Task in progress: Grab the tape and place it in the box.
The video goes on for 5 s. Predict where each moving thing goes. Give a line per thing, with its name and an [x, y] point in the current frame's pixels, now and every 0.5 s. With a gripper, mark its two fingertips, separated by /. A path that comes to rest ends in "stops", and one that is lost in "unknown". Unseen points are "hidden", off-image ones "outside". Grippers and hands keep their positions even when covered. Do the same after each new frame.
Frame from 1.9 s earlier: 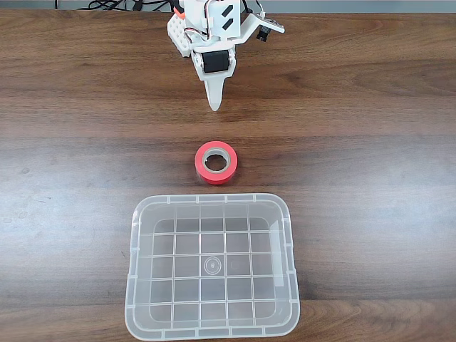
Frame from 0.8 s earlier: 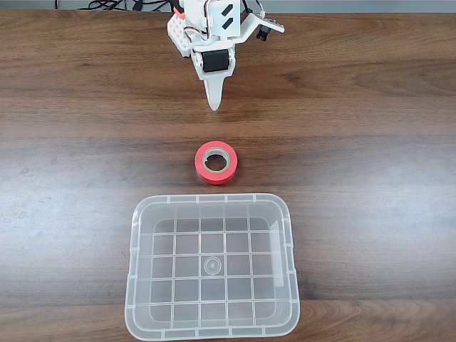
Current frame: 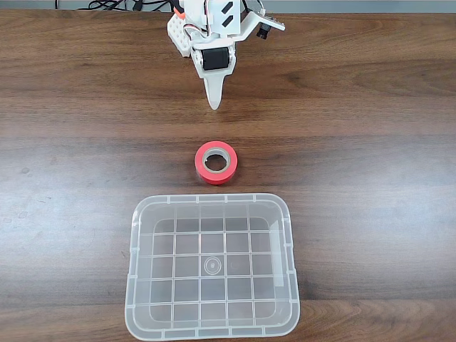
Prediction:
red tape roll: [216, 162] [216, 162] [216, 162] [216, 162] [216, 162] [216, 162] [216, 161] [215, 153] [218, 144] [223, 157] [224, 240]
gripper: [214, 109]/[214, 109] [215, 94]/[215, 94] [220, 107]/[220, 107] [214, 132]/[214, 132] [211, 133]/[213, 141] [211, 135]/[213, 145] [210, 141]/[214, 151] [211, 144]/[212, 147] [211, 124]/[212, 128] [216, 141]/[218, 144] [219, 223]/[221, 228]

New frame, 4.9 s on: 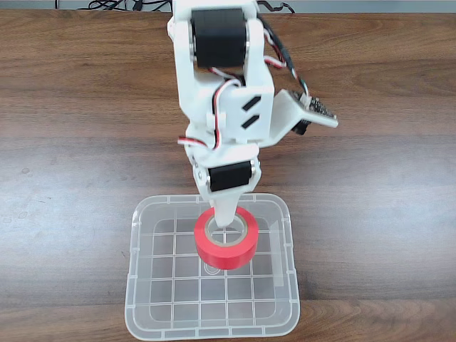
red tape roll: [226, 237] [219, 249] [216, 256] stops
gripper: [219, 214]/[221, 219] [216, 230]/[217, 235] [214, 231]/[219, 253] [215, 235]/[219, 252] [281, 120]/[281, 120] outside [211, 39]/[211, 39] [198, 107]/[198, 107] [197, 121]/[197, 121] [207, 121]/[207, 121] [208, 121]/[208, 121]

